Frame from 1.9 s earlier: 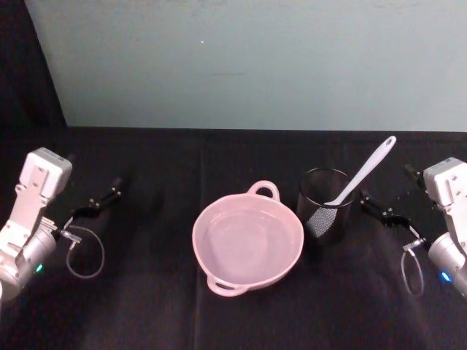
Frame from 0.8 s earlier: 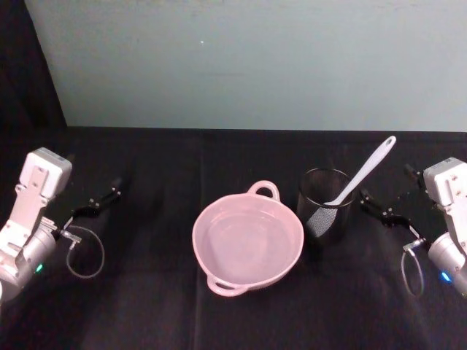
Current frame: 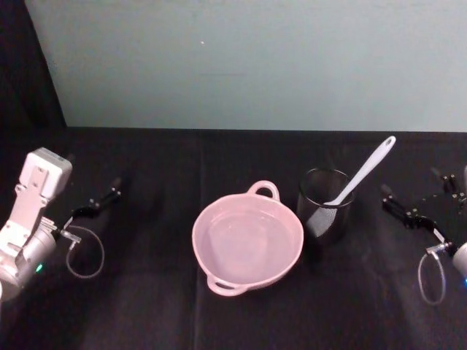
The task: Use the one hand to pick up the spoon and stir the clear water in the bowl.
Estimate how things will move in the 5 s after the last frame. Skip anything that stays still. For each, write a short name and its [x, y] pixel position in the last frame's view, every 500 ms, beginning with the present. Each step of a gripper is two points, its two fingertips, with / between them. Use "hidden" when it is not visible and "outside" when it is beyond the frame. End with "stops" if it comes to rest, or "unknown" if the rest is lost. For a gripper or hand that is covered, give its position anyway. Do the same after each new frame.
light gray spatula spoon: [350, 188] [350, 188] [350, 188] [350, 188] [350, 188] [350, 188] [350, 188] [349, 188] [349, 187] [355, 171] [357, 137]
robot's right gripper: [386, 192]/[432, 175] [384, 182]/[424, 175] [375, 167]/[404, 171] [363, 157]/[387, 165] [357, 154]/[381, 161] [357, 155]/[382, 161] [361, 155]/[377, 160] [368, 158]/[373, 159] [369, 158]/[373, 159] [372, 137]/[376, 137] [371, 101]/[376, 98]

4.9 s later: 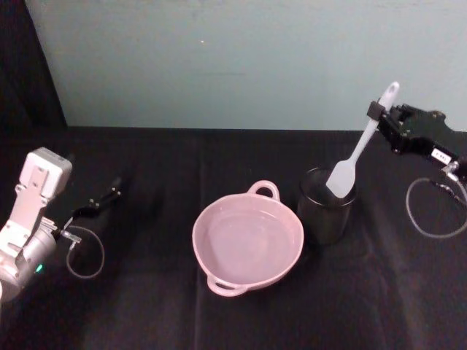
light gray spatula spoon: [361, 144] [341, 112] [275, 136] [252, 170] [233, 197] [234, 197] [232, 197] [231, 197] [220, 195] [241, 185] [256, 183]
robot's right gripper: [372, 110]/[377, 107] [343, 77]/[348, 73] [272, 106]/[276, 101] [232, 157]/[236, 152] [227, 173]/[231, 168] [227, 173]/[231, 168] [227, 173]/[231, 168] [223, 174]/[227, 169] [208, 172]/[212, 167] [219, 152]/[223, 147] [250, 155]/[254, 150]

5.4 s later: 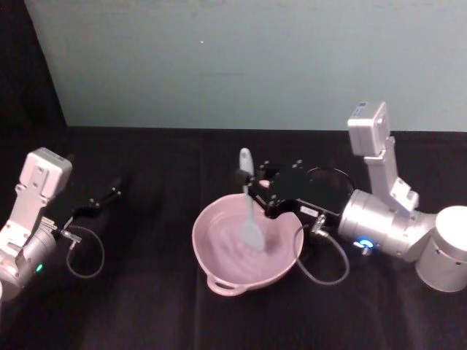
light gray spatula spoon: [250, 202] [215, 194] [240, 189] [258, 185] [248, 181] [239, 176] [256, 190] [234, 205] [220, 195] [247, 181] [257, 189]
robot's right gripper: [238, 177]/[242, 172] [204, 169]/[208, 164] [240, 148]/[244, 143] [244, 168]/[248, 163] [213, 174]/[217, 168] [232, 150]/[236, 145] [254, 163]/[258, 158] [214, 191]/[218, 185] [200, 168]/[204, 163] [237, 149]/[241, 144] [253, 164]/[258, 159]

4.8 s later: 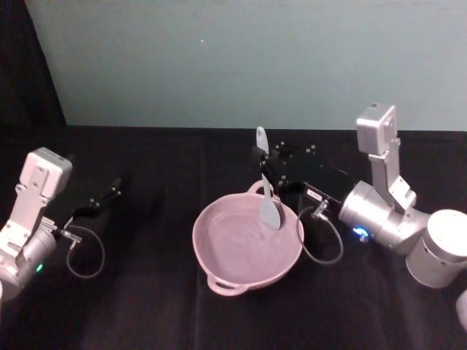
light gray spatula spoon: [266, 181] [242, 201] [222, 184] [253, 172] [258, 192] [257, 185] [256, 178] [255, 171] [240, 188] [227, 198] [227, 184]
robot's right gripper: [255, 154]/[260, 149] [230, 175]/[235, 170] [210, 158]/[214, 153] [240, 144]/[244, 139] [245, 167]/[249, 161] [212, 177]/[215, 171] [209, 153]/[213, 147] [244, 144]/[248, 139] [245, 165]/[249, 160] [207, 176]/[211, 170] [214, 155]/[218, 150]

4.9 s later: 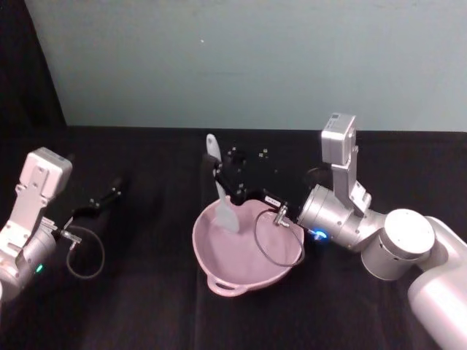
light gray spatula spoon: [220, 186] [253, 176] [237, 198] [213, 193] [234, 178] [239, 189] [223, 197] [234, 182] [252, 180] [281, 162] [311, 139]
robot's right gripper: [207, 160]/[211, 155] [241, 149]/[246, 144] [234, 172]/[238, 166] [190, 170]/[194, 165] [218, 147]/[222, 142] [240, 160]/[244, 155] [204, 174]/[208, 168] [215, 153]/[220, 149] [242, 152]/[247, 148] [250, 127]/[255, 123] [303, 86]/[309, 82]

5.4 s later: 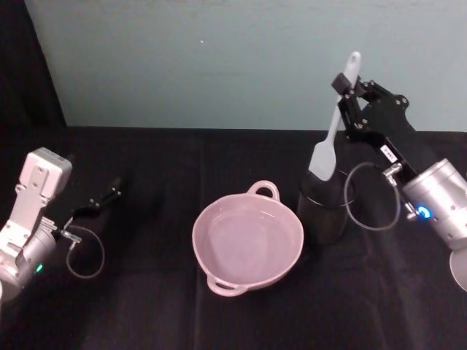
light gray spatula spoon: [336, 120] [339, 135] [343, 150] [345, 164] [346, 173] [345, 178] [342, 183] [341, 186] [343, 186] stops
robot's right gripper: [338, 82]/[345, 79] [349, 101]/[355, 99] [352, 115]/[357, 113] [357, 128]/[362, 128] [363, 136]/[367, 136] [359, 144]/[363, 144] [354, 149]/[359, 150] [355, 151]/[359, 151] [348, 148]/[364, 149] [340, 148]/[371, 149] [339, 150]/[372, 150]

